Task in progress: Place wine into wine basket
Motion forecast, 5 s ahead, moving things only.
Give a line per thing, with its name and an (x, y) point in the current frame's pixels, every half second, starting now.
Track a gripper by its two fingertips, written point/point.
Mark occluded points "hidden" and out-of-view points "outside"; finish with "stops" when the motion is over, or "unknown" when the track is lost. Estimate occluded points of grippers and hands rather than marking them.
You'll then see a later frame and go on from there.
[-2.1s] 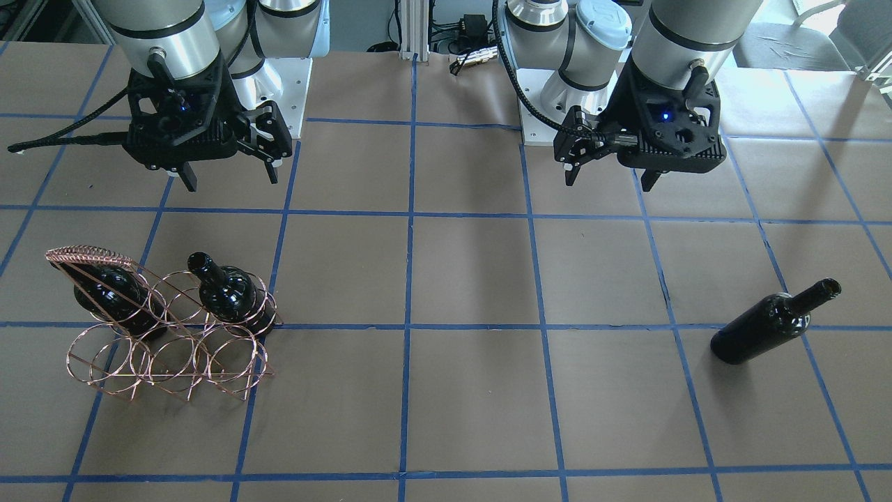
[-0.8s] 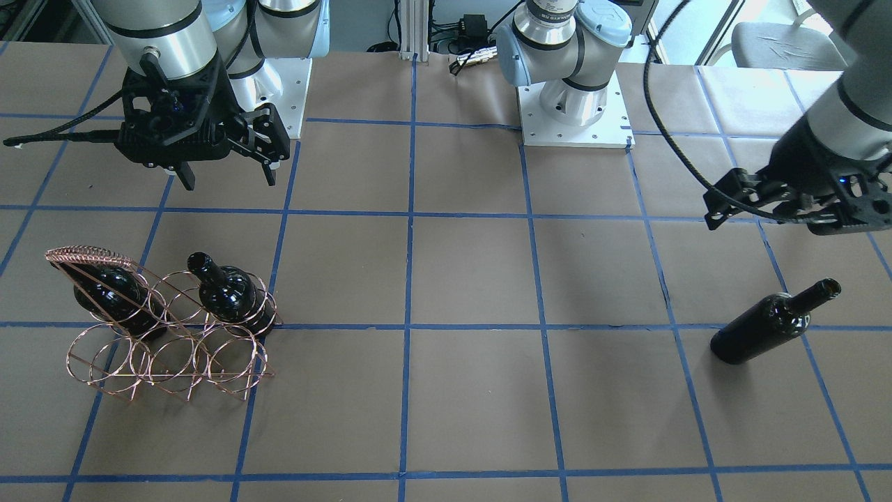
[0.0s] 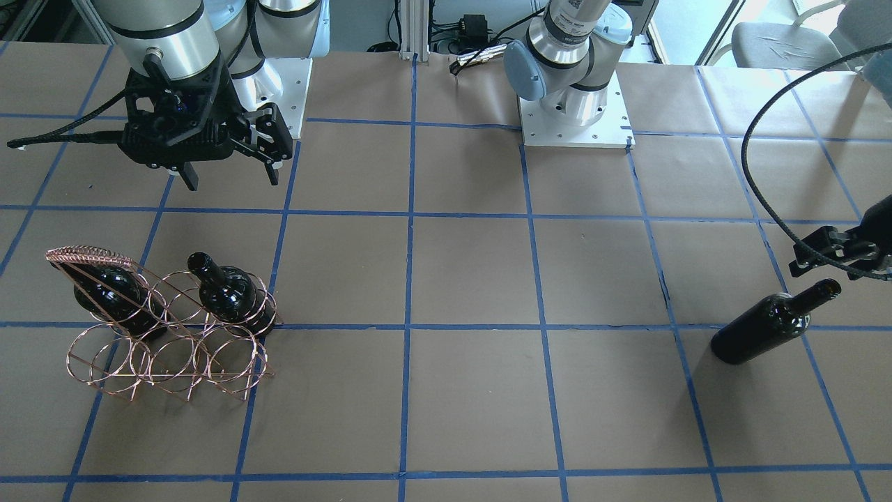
dark wine bottle: (768, 325) (768, 325) (752, 321) (702, 309) (652, 296) (557, 274) (495, 249) (490, 225) (489, 203) (487, 191) (483, 193)
robot's left gripper: (848, 273)/(794, 270) (836, 298)/(785, 294) (819, 300)/(797, 297) (818, 290)/(796, 287) (715, 268)/(692, 268) (575, 248)/(553, 248) (515, 212)/(494, 210) (515, 175)/(495, 174) (515, 152)/(495, 152) (511, 158)/(492, 159) (507, 161)/(488, 162)
robot's right gripper: (272, 181)/(197, 186) (272, 181)/(197, 186) (273, 181)/(198, 186) (274, 181)/(200, 186) (274, 181)/(199, 186) (275, 181)/(200, 186) (274, 181)/(199, 186) (274, 181)/(200, 185) (275, 189)/(198, 195) (300, 178)/(226, 187) (309, 187)/(239, 196)

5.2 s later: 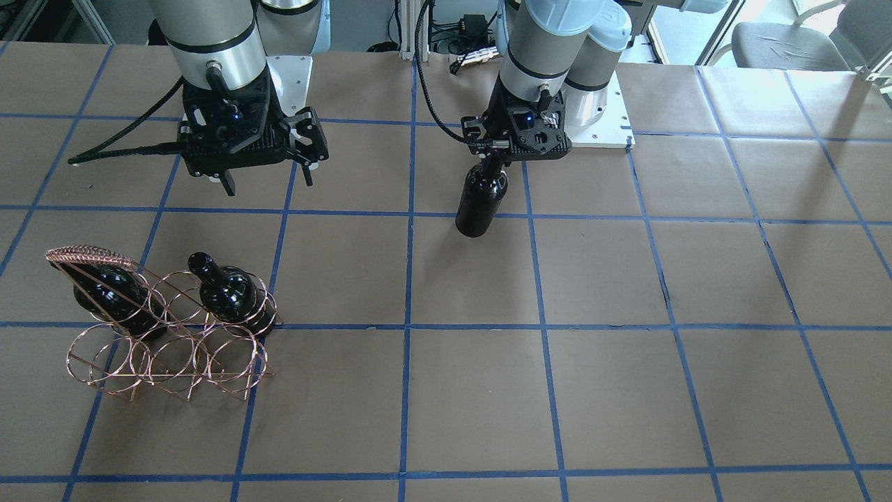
robot's left gripper: (504, 162)/(485, 162) (499, 166)/(480, 166) (510, 164)/(467, 165) (551, 162)/(493, 165) (658, 174)/(599, 177) (678, 157)/(618, 161) (684, 150)/(623, 154) (699, 146)/(636, 153) stops
robot's right gripper: (308, 184)/(236, 193) (308, 172)/(234, 182) (307, 168)/(233, 178) (301, 167)/(226, 176) (279, 172)/(204, 178) (334, 143)/(263, 143) (452, 126)/(390, 123) (493, 138)/(434, 134) (503, 151)/(447, 147) (503, 162)/(448, 157) (498, 171)/(452, 167)

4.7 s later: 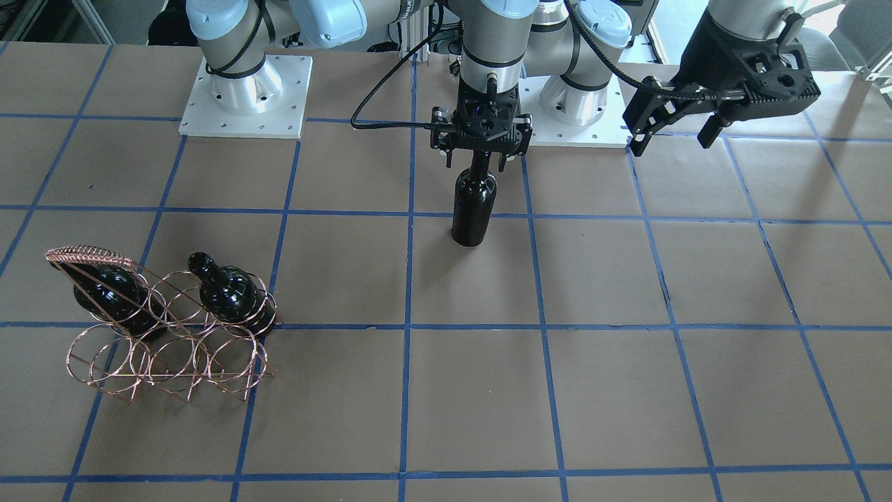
dark wine bottle: (474, 199) (474, 199) (474, 199) (474, 199) (446, 192) (372, 173) (298, 154) (218, 157) (166, 180) (151, 207) (136, 235)
robot's left gripper: (699, 145)/(637, 152) (700, 144)/(637, 152) (700, 144)/(637, 152) (699, 144)/(637, 151) (698, 144)/(636, 151) (684, 149)/(623, 156) (636, 150)/(574, 157) (633, 163)/(570, 172) (620, 174)/(556, 182) (616, 172)/(551, 177) (629, 177)/(564, 182)
robot's right gripper: (500, 167)/(450, 163) (496, 172)/(455, 169) (497, 170)/(458, 167) (495, 169)/(460, 166) (489, 169)/(471, 168) (469, 151)/(449, 149) (341, 112)/(318, 110) (198, 105)/(171, 103) (144, 142)/(116, 141) (109, 176)/(80, 177) (111, 196)/(82, 197)

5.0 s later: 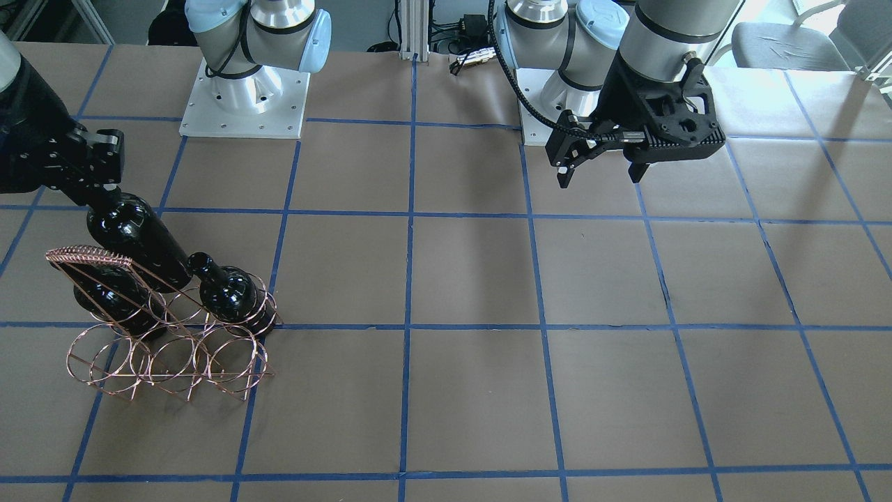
dark wine bottle: (135, 236) (140, 243) (145, 250) (150, 257) (154, 263) (160, 270) (167, 277) (174, 284) stops
robot's right gripper: (111, 196)/(82, 198) (114, 205)/(85, 207) (116, 214)/(88, 216) (123, 223)/(96, 225) (126, 227)/(99, 229) (136, 236)/(109, 237) (152, 247)/(127, 249) (163, 258)/(139, 260) (157, 258)/(131, 259) (164, 226)/(88, 232) (210, 171)/(130, 179)

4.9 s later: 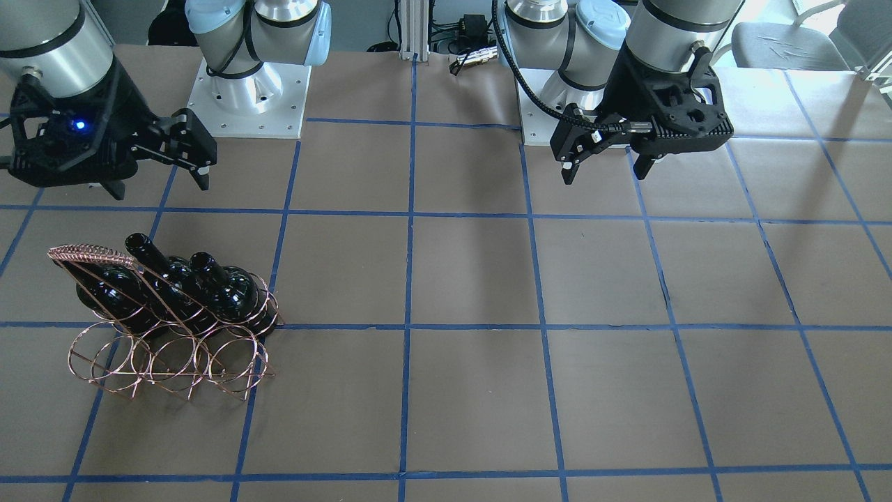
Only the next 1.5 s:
robot's right gripper: (201, 184)/(121, 193) (219, 148)/(137, 156) (229, 148)/(148, 153) (225, 148)/(144, 149)

